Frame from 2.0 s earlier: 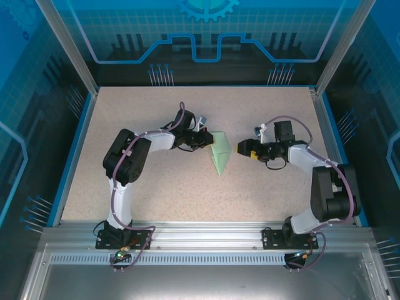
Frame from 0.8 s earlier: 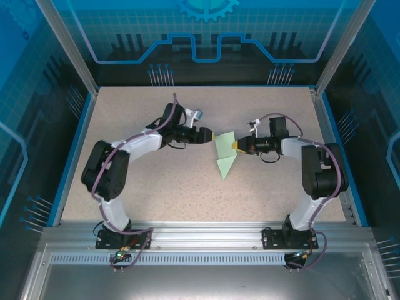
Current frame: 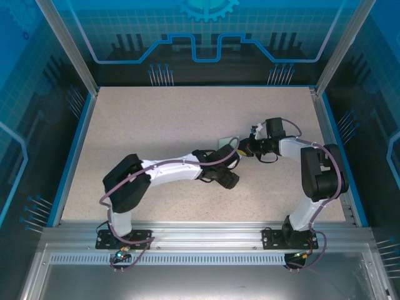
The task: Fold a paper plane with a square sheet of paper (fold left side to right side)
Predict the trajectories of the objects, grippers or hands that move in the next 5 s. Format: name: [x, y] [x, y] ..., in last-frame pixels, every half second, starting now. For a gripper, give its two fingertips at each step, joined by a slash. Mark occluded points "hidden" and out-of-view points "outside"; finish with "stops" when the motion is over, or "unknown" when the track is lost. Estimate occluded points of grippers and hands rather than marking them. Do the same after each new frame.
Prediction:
robot's left gripper: [221, 172]/[232, 181] [220, 167]/[230, 175] [219, 168]/[227, 174] [221, 169]/[227, 174] [223, 171]/[227, 174] [223, 169]/[225, 170] [223, 163]/[224, 164] [227, 165]/[227, 165] [227, 165]/[228, 165] [228, 162]/[229, 162] [229, 161]/[229, 161]
robot's right gripper: [235, 149]/[235, 149] [235, 151]/[235, 151] [234, 153]/[234, 153] [234, 154]/[234, 154] [235, 150]/[239, 154] [244, 146]/[252, 153] [242, 153]/[250, 160] [238, 155]/[245, 160] [238, 155]/[244, 159] [233, 155]/[238, 159] [232, 152]/[237, 157]

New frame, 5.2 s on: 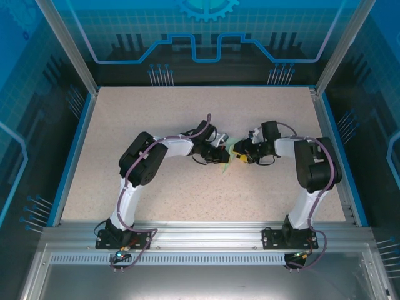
robot's left gripper: [229, 162]/[229, 162] [227, 161]/[231, 161] [220, 153]/[225, 152] [224, 146]/[229, 145] [225, 148]/[230, 147] [228, 147]/[232, 146] [230, 146]/[231, 146] [229, 147]/[229, 147] stops
robot's right gripper: [232, 152]/[237, 157] [232, 152]/[237, 157] [232, 152]/[237, 157] [232, 152]/[237, 157] [232, 152]/[237, 157] [232, 152]/[237, 157] [232, 152]/[237, 157] [232, 152]/[237, 157] [232, 153]/[237, 157] [237, 147]/[240, 150] [235, 135]/[238, 137]

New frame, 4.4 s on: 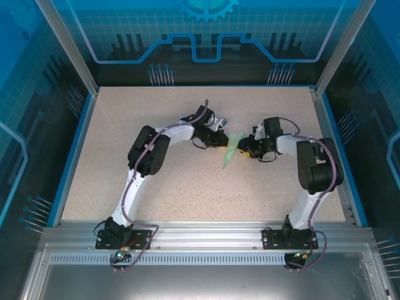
robot's left gripper: [227, 146]/[228, 146] [227, 145]/[228, 145] [227, 145]/[227, 145] [227, 145]/[227, 145] [226, 145]/[227, 145] [218, 145]/[223, 144] [234, 152]/[239, 152] [233, 159]/[238, 158] [232, 159]/[237, 159] [231, 161]/[236, 161] [230, 163]/[234, 163]
robot's right gripper: [237, 148]/[240, 151] [236, 136]/[239, 139] [232, 136]/[235, 139] [233, 136]/[236, 138] [233, 138]/[236, 140] stops

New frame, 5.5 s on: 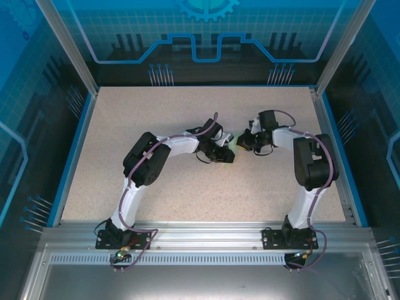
robot's right gripper: [236, 145]/[237, 145] [229, 149]/[229, 149] [230, 150]/[231, 150] [233, 145]/[233, 146] [236, 142]/[237, 142] [241, 130]/[242, 130] [237, 142]/[238, 142] [236, 139]/[237, 139] [236, 139]/[237, 139] [238, 133]/[239, 134] [245, 125]/[246, 126]

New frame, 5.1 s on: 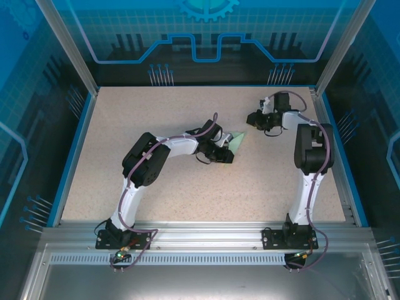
robot's left gripper: [229, 163]/[232, 163] [229, 163]/[232, 163] [229, 163]/[232, 163] [229, 163]/[232, 164] [225, 171]/[228, 172] [217, 181]/[220, 182] [232, 164]/[235, 164] [225, 165]/[229, 165] stops
robot's right gripper: [245, 122]/[248, 124] [239, 139]/[240, 141] [233, 142]/[235, 143] [234, 142]/[236, 144] [234, 144]/[235, 145] [233, 145]/[234, 146] [230, 146]/[232, 147] [230, 144]/[231, 145] [227, 152]/[227, 152] [226, 150]/[227, 150] [234, 141]/[234, 141]

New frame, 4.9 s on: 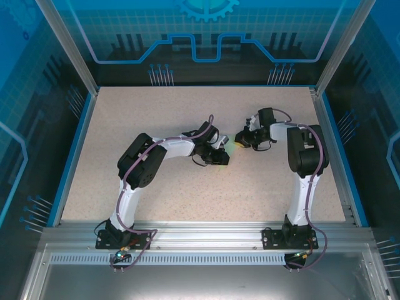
green folded paper: [229, 148] [229, 148] [229, 148] [228, 148] [228, 148] [225, 145] [224, 146] [222, 150] [221, 154] [221, 153] [220, 146]
robot's left gripper: [225, 164]/[227, 164] [225, 164]/[227, 165] [225, 164]/[229, 164] [215, 153]/[224, 154] [189, 154]/[203, 155] [184, 151]/[199, 152] [168, 147]/[186, 147] [161, 148]/[181, 147] [160, 148]/[182, 147] stops
robot's right gripper: [234, 142]/[234, 142] [237, 135]/[238, 136] [242, 129]/[244, 130] [242, 125]/[251, 130] [222, 149]/[234, 153] [230, 154]/[230, 154] [217, 146]/[217, 146] [228, 158]/[234, 159] [217, 161]/[228, 161] [217, 164]/[224, 163] [220, 152]/[220, 152]

